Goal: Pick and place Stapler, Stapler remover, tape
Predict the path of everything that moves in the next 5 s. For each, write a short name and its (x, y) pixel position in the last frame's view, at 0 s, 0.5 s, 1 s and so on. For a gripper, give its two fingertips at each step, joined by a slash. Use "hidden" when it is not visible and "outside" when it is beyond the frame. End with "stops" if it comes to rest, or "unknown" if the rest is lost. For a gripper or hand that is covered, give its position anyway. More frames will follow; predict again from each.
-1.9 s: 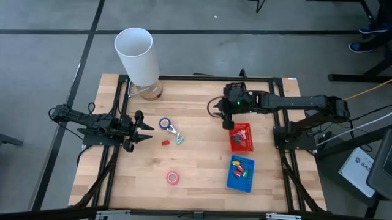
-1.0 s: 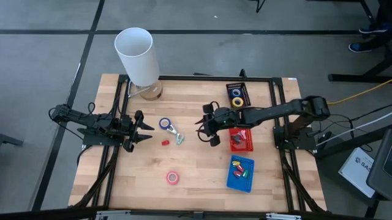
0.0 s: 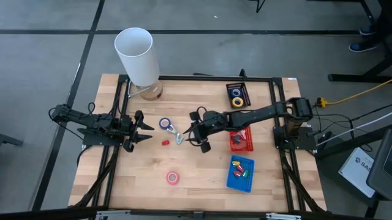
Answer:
light blue staple remover: (180, 139) (180, 139) (180, 139) (180, 139) (180, 142) (181, 142) (183, 139) (196, 137) (209, 135) (220, 126) (228, 129)
robot's right gripper: (186, 140)/(184, 134) (179, 146)/(176, 140) (182, 142)/(179, 137) (184, 139)/(182, 136) (184, 142)/(184, 142) (184, 141)/(184, 141) (186, 138)/(186, 138) (200, 136)/(200, 136) (213, 134)/(213, 134) (224, 127)/(224, 127) (234, 127)/(234, 127)

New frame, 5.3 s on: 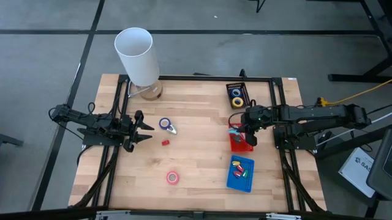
pink tape roll: (173, 178) (173, 178) (173, 178) (173, 178) (173, 178) (173, 178) (173, 178) (173, 178) (174, 176) (175, 173) (176, 168)
robot's right gripper: (237, 131)/(237, 131) (241, 132)/(241, 132) (240, 133)/(240, 130) (233, 127)/(233, 121) (219, 138)/(217, 131) (205, 158)/(200, 153) (184, 179)/(179, 174) (179, 187)/(173, 183) (179, 184)/(174, 180) (179, 176)/(178, 175) (180, 173)/(178, 172)

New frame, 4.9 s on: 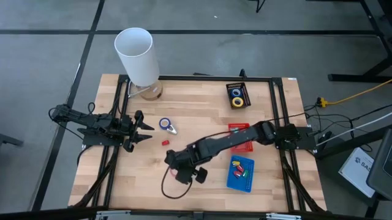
pink tape roll: (176, 172) (177, 153) hidden hidden hidden (235, 89) (235, 90) (236, 90) (237, 90) hidden hidden
robot's right gripper: (181, 174)/(179, 173) (182, 158)/(180, 157) (191, 139)/(189, 138) (198, 122)/(197, 121) (214, 103)/(214, 102) (229, 94)/(229, 93) (235, 92)/(235, 91) (234, 94)/(235, 91) (235, 94)/(240, 87) (232, 94)/(236, 85) (225, 102)/(227, 92)

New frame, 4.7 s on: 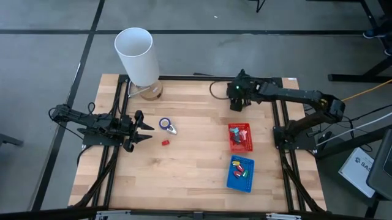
dark blue tape roll: (165, 123) (165, 123) (165, 123) (165, 123) (165, 123) (165, 123) (165, 123) (165, 123) hidden (184, 124) (186, 123)
robot's left gripper: (154, 130)/(152, 136) (154, 130)/(152, 136) (154, 130)/(152, 136) (152, 129)/(149, 135) (157, 123)/(157, 129) (164, 125)/(165, 132) (164, 126)/(164, 132) (166, 125)/(166, 131) (167, 132)/(167, 133) (186, 128)/(186, 129) (188, 126)/(187, 127)
robot's right gripper: (231, 96)/(233, 86) (218, 109)/(219, 98) (210, 124)/(210, 113) (209, 126)/(209, 115) (208, 126)/(208, 115) (208, 126)/(208, 115) (208, 126)/(208, 115) (208, 127)/(208, 116) (208, 127)/(208, 116) (200, 125)/(200, 113) (190, 123)/(190, 110)

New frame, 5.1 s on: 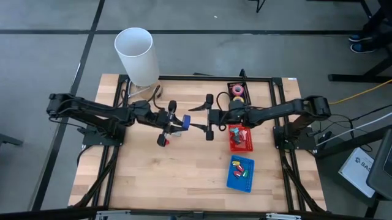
dark blue tape roll: (186, 122) (187, 122) (188, 121) (195, 127) (203, 134) (212, 132) (221, 120) (230, 108) (237, 101) (238, 96) (239, 97)
robot's left gripper: (188, 127)/(188, 128) (190, 127)/(189, 130) (190, 124)/(190, 128) (186, 121)/(186, 128) (185, 120)/(185, 127) stops
robot's right gripper: (188, 123)/(189, 110) (187, 121)/(187, 112) (187, 118)/(187, 116) (190, 123)/(190, 122) (202, 130)/(202, 129) (212, 137)/(212, 136) (218, 117)/(218, 116) (229, 104)/(229, 103) (238, 98)/(239, 97) (241, 91)/(242, 90) (240, 95)/(241, 93)

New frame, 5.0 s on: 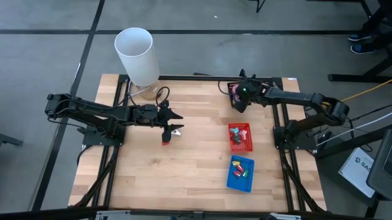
small red stapler: (165, 143) (165, 143) (165, 143) (165, 143) hidden (165, 143) hidden hidden hidden (185, 138) (191, 128)
robot's left gripper: (183, 118)/(184, 125) (183, 118)/(184, 125) (183, 118)/(184, 125) (184, 120)/(184, 127) (184, 123)/(184, 130) (175, 133)/(175, 140) (166, 137)/(167, 143) (165, 140)/(166, 146) (166, 142)/(166, 144) (181, 141)/(181, 143) (194, 127)/(195, 129)
robot's right gripper: (240, 95)/(241, 93) (239, 97)/(241, 95) (239, 98)/(241, 95) (236, 94)/(238, 91) (225, 108)/(226, 104) (218, 121)/(218, 117) (216, 123)/(216, 119) (216, 123)/(216, 119) (216, 123)/(216, 119) (214, 122)/(214, 117) (202, 124)/(202, 114)

